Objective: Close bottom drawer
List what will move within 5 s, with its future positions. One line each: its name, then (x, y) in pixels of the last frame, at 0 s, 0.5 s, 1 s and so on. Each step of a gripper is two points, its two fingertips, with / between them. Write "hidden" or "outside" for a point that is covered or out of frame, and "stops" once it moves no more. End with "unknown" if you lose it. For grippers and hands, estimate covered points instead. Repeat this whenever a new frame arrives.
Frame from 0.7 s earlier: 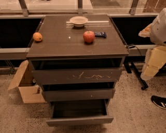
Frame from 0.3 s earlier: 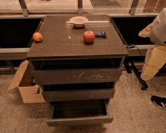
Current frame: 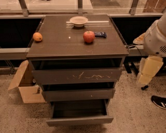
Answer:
robot gripper with yellow fingers: (133, 42)/(139, 85) (119, 63)/(127, 104) (111, 78)/(121, 116) (107, 89)/(118, 123) (103, 100)/(115, 131) (102, 108)/(114, 132) (101, 116)/(113, 132) (100, 119)/(109, 132) (99, 127)/(105, 132) (101, 131)/(102, 132) (100, 129)/(102, 131)

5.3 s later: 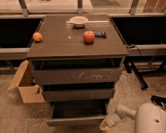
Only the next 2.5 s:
dark gray bottom drawer: (80, 113) (80, 113) (80, 112) (80, 110) (79, 107) (79, 105)
robot gripper with yellow fingers: (100, 128)/(102, 130) (100, 125)/(102, 127) (100, 122)/(101, 124) (100, 117)/(102, 123) (101, 108)/(104, 124) (102, 102)/(106, 123)

